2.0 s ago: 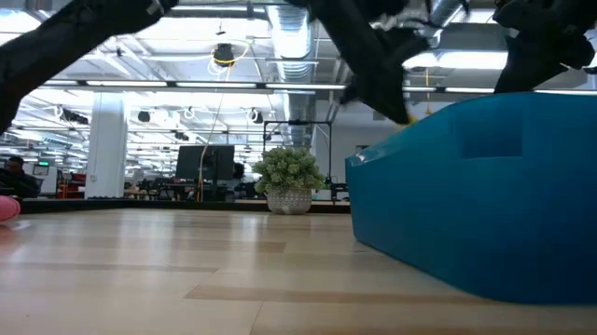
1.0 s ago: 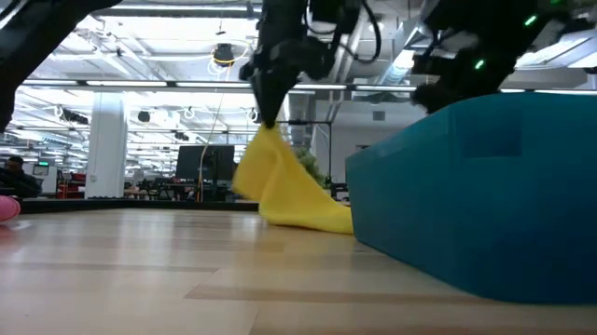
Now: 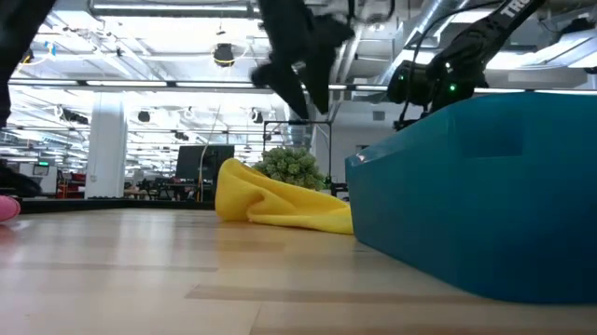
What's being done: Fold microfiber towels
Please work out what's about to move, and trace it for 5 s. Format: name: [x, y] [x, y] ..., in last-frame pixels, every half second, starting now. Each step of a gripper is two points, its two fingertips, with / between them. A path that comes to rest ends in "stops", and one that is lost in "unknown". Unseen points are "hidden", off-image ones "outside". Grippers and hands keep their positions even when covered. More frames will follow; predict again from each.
robot's left gripper: [305, 118]/[322, 114] [322, 192]/[336, 194] [326, 208]/[340, 212] [327, 211]/[331, 212] [313, 183]/[313, 183] [298, 150]/[298, 150] [283, 145]/[284, 145] [285, 143]/[285, 143] [286, 143]/[287, 143] stops
robot's right gripper: [409, 196]/[424, 194] [415, 194]/[428, 192] [414, 194]/[426, 191] [414, 194]/[425, 191] [406, 193]/[418, 192] [386, 184]/[397, 185] [409, 197]/[406, 190] [418, 217]/[405, 206] [412, 216]/[402, 205] [411, 227]/[401, 217] [408, 219]/[407, 218]

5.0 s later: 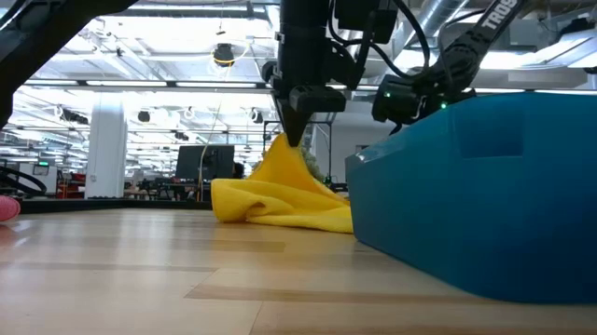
yellow microfiber towel: [288, 194] [312, 163] [353, 93] [328, 103] [303, 112] [251, 116] [212, 116] [214, 124] [215, 144] [215, 164] [222, 176]
robot's left gripper: [291, 143]/[291, 144] [300, 64]/[300, 64] outside outside outside [171, 20]/[171, 19] [146, 24]/[146, 24] [154, 36]/[154, 36] [146, 68]/[146, 68] [115, 117]/[115, 117] [168, 117]/[169, 118]
robot's right gripper: [408, 219]/[407, 218] [406, 133]/[406, 133] outside outside outside outside [297, 28]/[297, 28] [298, 32]/[298, 32] [316, 57]/[316, 57] [341, 112]/[341, 112] [336, 134]/[336, 134]

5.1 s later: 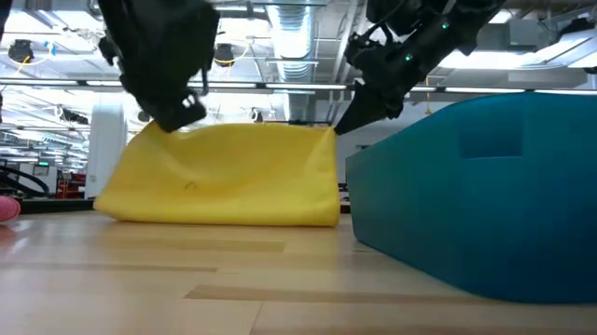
yellow microfiber towel: [224, 179] [224, 190] [220, 196] [216, 201] [215, 207] [217, 211] [218, 213] [222, 213] stops
robot's left gripper: [165, 122]/[165, 122] [150, 144]/[150, 145] [156, 158]/[156, 159] [164, 163]/[164, 163] [160, 158]/[168, 169] [159, 125]/[166, 133] [150, 158]/[153, 157] [134, 192]/[136, 192] [137, 205]/[139, 206] [130, 221]/[131, 223] [135, 217]/[136, 219]
robot's right gripper: [336, 135]/[336, 135] [327, 158]/[327, 158] [326, 188]/[326, 188] [326, 189]/[328, 189] [326, 189]/[332, 188] [318, 148]/[317, 149] [316, 200]/[314, 199] [322, 230]/[320, 227] [322, 175]/[319, 174] [332, 202]/[328, 200] [332, 217]/[329, 212]

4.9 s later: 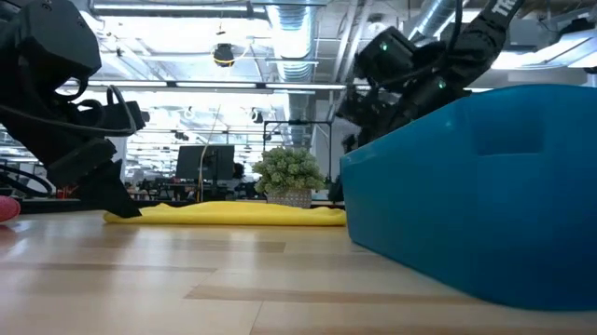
yellow microfiber towel: [226, 213] [229, 214] [230, 214] [230, 214] [230, 214] [230, 214] [229, 214] [227, 213] [229, 208] [234, 200] [237, 194]
robot's left gripper: [135, 218]/[136, 220] [144, 200]/[145, 202] [130, 187]/[128, 191] [123, 209]/[120, 215] [119, 221]/[116, 229] [119, 229]/[117, 233] [118, 230]/[117, 233] [121, 228]/[121, 228] [148, 175]/[148, 175] [158, 163]/[158, 163] [160, 165]/[160, 165]
robot's right gripper: [329, 204]/[326, 200] [339, 224]/[336, 219] [346, 182]/[340, 180] [340, 226]/[333, 221] [339, 234]/[332, 230] [337, 209]/[331, 206] [341, 242]/[334, 238] [340, 236]/[339, 236] [344, 179]/[344, 179] [329, 158]/[329, 158] [316, 179]/[316, 179]

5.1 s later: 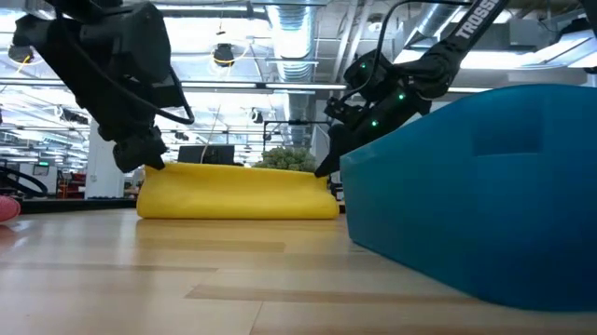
yellow microfiber towel: [237, 194] [235, 199] [241, 201] [242, 207] [245, 207] [248, 208] [250, 209] [250, 212] [249, 215] stops
robot's left gripper: [160, 166]/[160, 166] [159, 175]/[159, 175] [166, 182]/[166, 183] [165, 178]/[172, 187] [190, 152]/[197, 157] [182, 210]/[183, 211] [175, 228]/[176, 228] [194, 202]/[196, 202] [225, 177]/[232, 179] [200, 215]/[205, 215] [248, 159]/[252, 158]
robot's right gripper: [316, 177]/[316, 177] [313, 190]/[313, 189] [316, 192]/[317, 192] [318, 194]/[321, 193] [313, 164]/[317, 164] [321, 219]/[324, 219] [350, 230]/[352, 229] [358, 195]/[360, 195] [339, 217]/[341, 215] [340, 218]/[342, 216] [332, 177]/[334, 177]

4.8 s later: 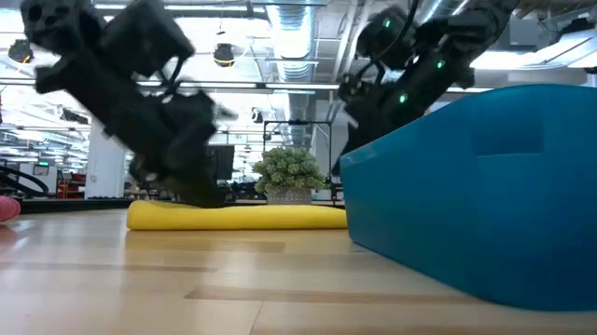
yellow microfiber towel: [251, 217] [252, 217] [254, 218] [257, 218] [263, 217] [279, 214] [285, 214] [294, 203] [292, 194] stops
robot's left gripper: [213, 204]/[217, 204] [264, 175]/[268, 175] [264, 223]/[268, 223] [271, 168]/[275, 165] [278, 189]/[282, 186] [283, 232]/[287, 233] [286, 235]/[290, 236] [302, 222]/[306, 222] [303, 217]/[308, 216] [310, 206]/[315, 205] [256, 186]/[260, 185]
robot's right gripper: [332, 180]/[334, 180] [335, 209]/[337, 208] [337, 208]/[339, 207] [371, 186]/[378, 188] [364, 219]/[381, 222] [366, 228]/[383, 229] [376, 222]/[377, 222] [351, 181]/[351, 182] [339, 151]/[340, 152] [332, 146]/[333, 148] [333, 148]/[335, 150]

